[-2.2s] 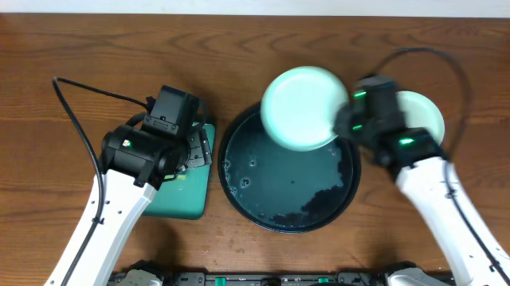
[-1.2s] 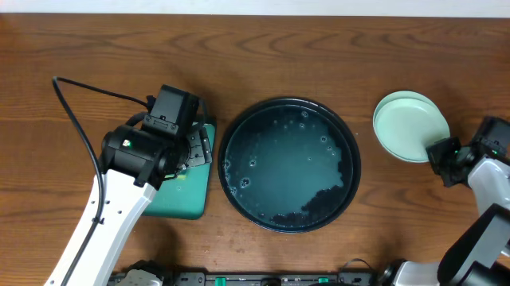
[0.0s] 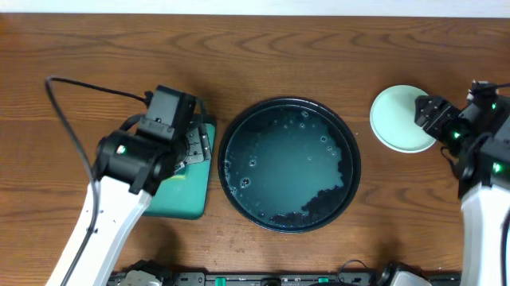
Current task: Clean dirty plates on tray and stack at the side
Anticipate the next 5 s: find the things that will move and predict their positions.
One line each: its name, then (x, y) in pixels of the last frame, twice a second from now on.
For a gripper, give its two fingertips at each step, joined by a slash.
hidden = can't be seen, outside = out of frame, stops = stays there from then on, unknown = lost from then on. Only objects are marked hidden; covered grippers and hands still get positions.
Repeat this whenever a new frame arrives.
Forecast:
robot's left gripper: (161, 146)/(197, 140) (102, 171)/(145, 162) (73, 209)/(116, 201) (76, 216)/(118, 207) (78, 237)/(122, 228) (75, 226)/(119, 217) (72, 162)/(108, 149) (103, 164)/(127, 151) (117, 165)/(139, 152) (123, 171)/(147, 157) (123, 170)/(150, 158)
robot's right gripper: (419, 98)/(442, 112) (412, 101)/(453, 114) (409, 117)/(449, 132) (404, 129)/(443, 144) stops

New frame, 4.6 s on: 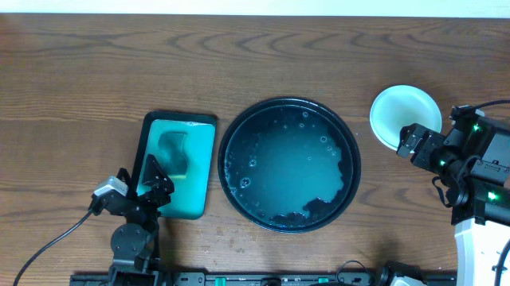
robot's right gripper: (404, 130)/(443, 146) (404, 130)/(443, 146) (404, 130)/(443, 146) (404, 130)/(443, 146) (371, 119)/(415, 123) (374, 142)/(422, 136) (364, 159)/(403, 154) (362, 159)/(398, 157) (357, 164)/(398, 162) stops

